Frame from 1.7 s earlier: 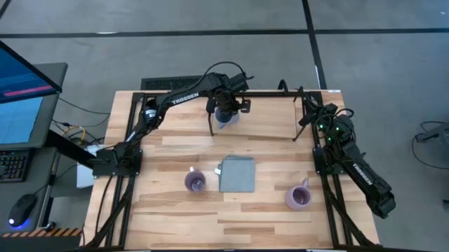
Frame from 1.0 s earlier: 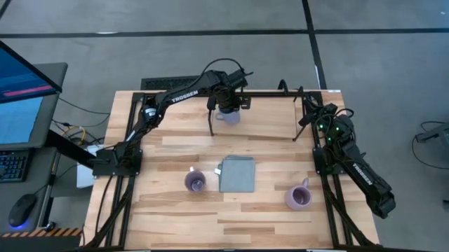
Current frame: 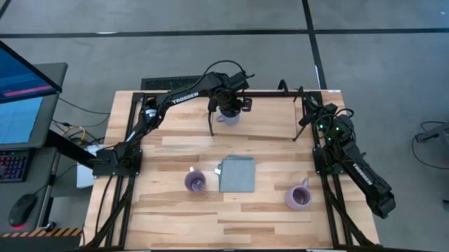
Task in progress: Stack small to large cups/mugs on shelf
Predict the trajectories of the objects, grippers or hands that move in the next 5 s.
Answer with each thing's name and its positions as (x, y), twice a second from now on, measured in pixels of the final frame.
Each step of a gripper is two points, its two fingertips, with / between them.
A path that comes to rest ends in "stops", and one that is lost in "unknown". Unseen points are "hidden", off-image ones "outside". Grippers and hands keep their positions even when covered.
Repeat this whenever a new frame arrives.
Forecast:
robot's left gripper: (234, 114)/(238, 114) (235, 114)/(238, 115) (237, 116)/(239, 118) (233, 120)/(234, 123) (237, 112)/(238, 116) (237, 109)/(238, 113) (242, 107)/(243, 110) (218, 112)/(218, 115) (205, 119)/(206, 123) (208, 137)/(208, 141) (222, 136)/(224, 139)

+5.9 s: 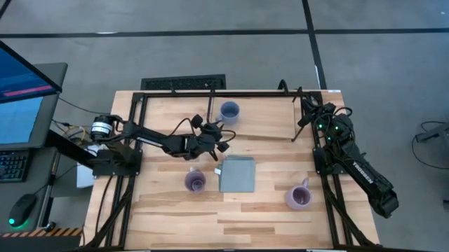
robot's left gripper: (221, 121)/(223, 123) (219, 121)/(221, 124) (216, 117)/(219, 119) (222, 123)/(224, 126) (228, 142)/(229, 146) (223, 151)/(224, 155) (226, 154)/(227, 157) (213, 139)/(213, 141) (192, 136)/(192, 138) (187, 142)/(187, 143) (185, 141)/(185, 142)

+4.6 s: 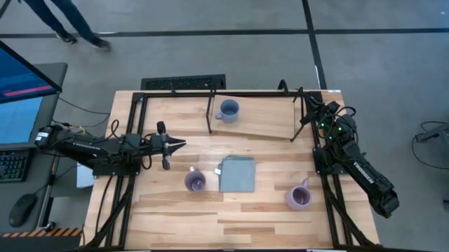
robot's left gripper: (187, 141)/(187, 143) (185, 141)/(185, 142) (182, 135)/(182, 136) stops
robot's right gripper: (305, 97)/(306, 96) (304, 98)/(306, 97) (304, 98)/(306, 97) (304, 98)/(306, 97) (304, 98)/(306, 97) (305, 97)/(306, 96) (304, 98)/(305, 96) (306, 103)/(307, 101) (314, 112)/(315, 109) (319, 111)/(321, 104) (319, 111)/(321, 104)

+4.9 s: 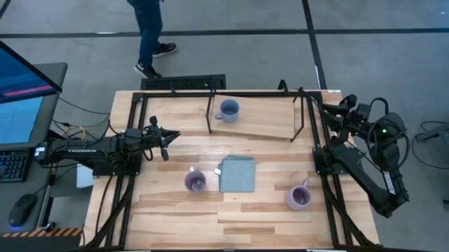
robot's left gripper: (180, 132)/(181, 133) (180, 132)/(181, 133) (180, 132)/(181, 134) (180, 129)/(181, 130) (180, 129)/(181, 131) (179, 127)/(180, 129) (184, 152)/(183, 153) (189, 165)/(190, 166) (184, 181)/(185, 181) (181, 190)/(182, 190) (179, 188)/(186, 190)
robot's right gripper: (320, 110)/(321, 104) (318, 111)/(320, 105) (315, 114)/(317, 108) (305, 115)/(306, 110) (305, 111)/(307, 106) (305, 111)/(307, 106) (306, 107)/(308, 102) stops

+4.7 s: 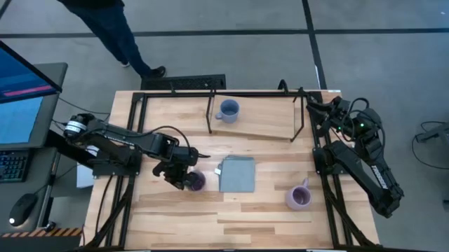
medium purple mug: (195, 181) (195, 181) (195, 181) (195, 181) (195, 181) (195, 182) (197, 184) (199, 187) (199, 187) (206, 181) (216, 159)
robot's left gripper: (181, 189)/(183, 190) (182, 185)/(191, 185) (193, 187)/(202, 186) (182, 184)/(189, 183) (183, 188)/(190, 186) (187, 194)/(193, 193) (189, 192)/(191, 192) (191, 188)/(191, 188) (190, 187)/(191, 187) (198, 177)/(198, 178) (215, 149)/(215, 149)

